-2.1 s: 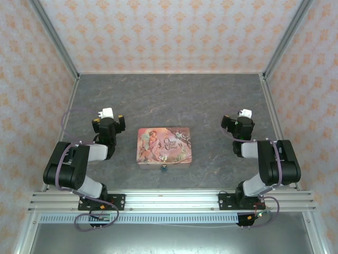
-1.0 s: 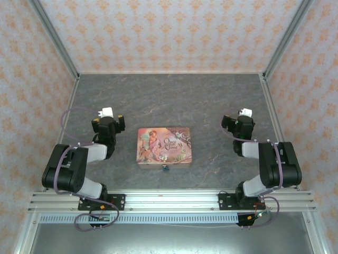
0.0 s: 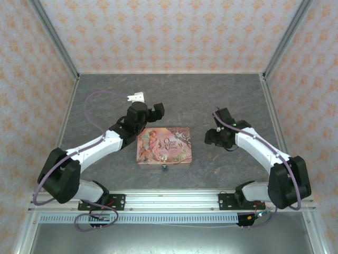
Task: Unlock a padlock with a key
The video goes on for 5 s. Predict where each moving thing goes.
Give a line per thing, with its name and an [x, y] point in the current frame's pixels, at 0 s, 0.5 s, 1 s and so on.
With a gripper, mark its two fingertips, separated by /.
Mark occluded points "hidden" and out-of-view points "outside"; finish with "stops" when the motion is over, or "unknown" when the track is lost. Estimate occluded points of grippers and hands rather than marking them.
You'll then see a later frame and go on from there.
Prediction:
small metal key: [211, 158] hidden hidden hidden hidden hidden [188, 103] [187, 104] stops
robot's left gripper: [144, 107]/[162, 106] [146, 107]/[164, 105] [147, 106]/[165, 104] [147, 107]/[165, 105] [157, 100]/[171, 100] [179, 94]/[185, 97] [187, 96]/[190, 99] [189, 98]/[189, 98] stops
robot's right gripper: [206, 142]/[217, 142] [206, 158]/[213, 158] [206, 158]/[210, 158] [208, 158]/[208, 158] [202, 132]/[202, 132] [192, 108]/[192, 108] [188, 106]/[188, 106] [187, 106]/[187, 105] [183, 107]/[186, 104] stops

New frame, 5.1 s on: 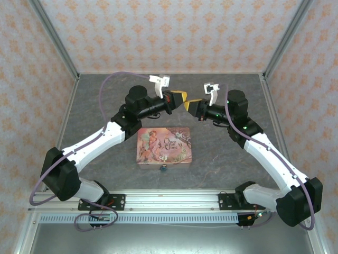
pink illustrated box: [164, 148] [164, 148] [164, 148] [164, 148] [164, 148] [164, 148] [165, 147] [165, 144] [165, 134] [165, 124] [165, 120]
small blue padlock: [163, 168] [163, 168] [163, 168] [164, 168] [165, 168] [163, 168] [164, 168] [164, 164] [167, 152] [170, 141] [171, 136]
small metal key: [185, 102] [185, 102] [185, 101] [185, 101] [191, 101] [204, 103] [205, 104] stops
robot's left gripper: [187, 96]/[187, 96] [187, 95]/[187, 95] [187, 95]/[187, 95] [187, 95]/[187, 95] [173, 93]/[182, 97] [167, 125]/[179, 129] [161, 134]/[175, 137] [164, 130]/[176, 133] [160, 112]/[172, 113] [160, 105]/[172, 107] [160, 106]/[173, 108]
robot's right gripper: [183, 106]/[185, 105] [184, 105]/[184, 105] [184, 105]/[185, 104] [183, 104]/[183, 103] [190, 104]/[190, 104] [203, 107]/[203, 107] [204, 106]/[204, 106] [204, 106]/[204, 106] [204, 106]/[204, 106] [204, 109]/[204, 109] [204, 110]/[204, 110]

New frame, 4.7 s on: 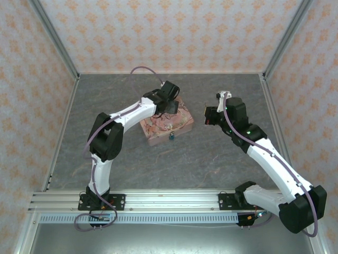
pink illustrated box: [165, 120] [165, 120] [165, 120] [158, 115] [157, 108] stops
small blue padlock: [172, 137] [171, 136] [171, 136] [160, 132] [156, 125] [156, 126] [156, 126] [155, 125] hidden hidden hidden
small metal key: [205, 105] [205, 107] [205, 108] [205, 108] [194, 112] [175, 103] [172, 104] [170, 106] stops
robot's left gripper: [164, 105]/[176, 108] [155, 109]/[169, 109] [152, 121]/[165, 119] [144, 112]/[157, 109] [146, 101]/[159, 100] [145, 121]/[157, 121] [152, 129]/[163, 130] [153, 130]/[164, 129] [154, 129]/[164, 129] [156, 127]/[164, 128] [158, 127]/[164, 128]
robot's right gripper: [204, 109]/[204, 109] [204, 110]/[204, 110] [204, 111]/[204, 111] [203, 112]/[203, 112] [191, 116]/[191, 116] [172, 106]/[172, 106] [167, 110]/[167, 110] stops

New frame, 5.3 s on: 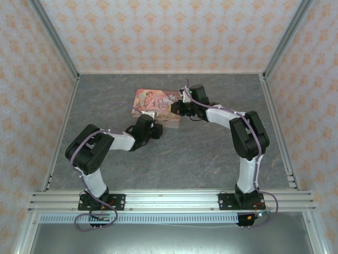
pink illustrated box: [157, 108] [158, 108] [161, 108] [163, 109] stops
small metal key: [170, 106] [171, 99] [172, 106] [172, 112] [173, 116] [173, 116] [173, 116] [173, 116] [173, 115] [175, 116] [178, 119]
robot's left gripper: [158, 127]/[163, 128] [157, 122]/[162, 122] [155, 124]/[162, 124] [149, 126]/[160, 127] [146, 128]/[157, 131] [150, 125]/[163, 130] [154, 123]/[164, 128] [157, 125]/[164, 128] stops
robot's right gripper: [167, 110]/[167, 110] [170, 103]/[170, 103] [170, 110]/[170, 110] [172, 116]/[172, 116] [172, 120]/[172, 120] [172, 119]/[172, 119] [172, 119]/[172, 119] [172, 119]/[172, 119] [172, 119]/[172, 119] [174, 118]/[174, 118] [178, 122]/[178, 122]

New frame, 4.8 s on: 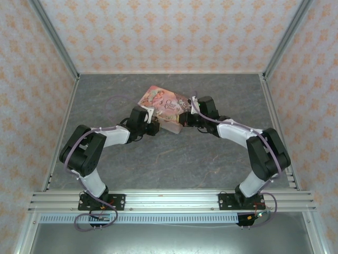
small blue padlock: [157, 121] [157, 119] [159, 115] [162, 113] [163, 113] [164, 113] stops
small metal key: [177, 117] [181, 121] [178, 127] [177, 129] [176, 129] [175, 129] [174, 128] [173, 127] [171, 125] [171, 123] [170, 121]
robot's left gripper: [158, 125]/[161, 126] [159, 124]/[162, 124] [162, 121]/[165, 121] [164, 120]/[166, 120] [167, 122]/[169, 121] [168, 122]/[170, 121] stops
robot's right gripper: [176, 119]/[176, 119] [179, 124]/[179, 124] [175, 131]/[175, 131] [176, 132]/[176, 132] [176, 130]/[176, 130] [181, 126]/[181, 126] [174, 133]/[174, 133] [172, 130]/[172, 130] [170, 127]/[170, 127] [170, 126]/[170, 126] [171, 123]/[171, 123]

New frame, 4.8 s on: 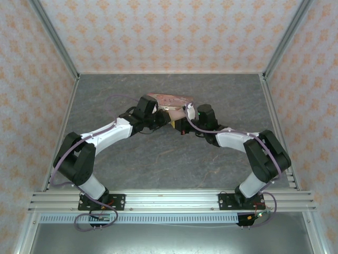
small blue padlock: [166, 112] [166, 110] [166, 109] [165, 108] [165, 108] [165, 108] [166, 108] [167, 108] [167, 107] [170, 112] [171, 117]
robot's left gripper: [170, 122]/[172, 121] [170, 120]/[172, 119] [171, 118]/[172, 116] [171, 117]/[172, 116] [170, 117]/[172, 115] [170, 115]/[172, 114] [171, 118]/[172, 116] [171, 118]/[173, 117] [172, 116]/[173, 115] [173, 120]/[174, 119] [174, 128]/[178, 126]
robot's right gripper: [171, 124]/[171, 124] [170, 123]/[170, 123] [170, 120]/[170, 120] [170, 120]/[170, 120] [169, 119]/[169, 119] [169, 118]/[169, 118] [170, 119]/[170, 119] [170, 119]/[170, 119] [171, 117]/[171, 117] [171, 121]/[171, 121] [173, 126]/[173, 126]

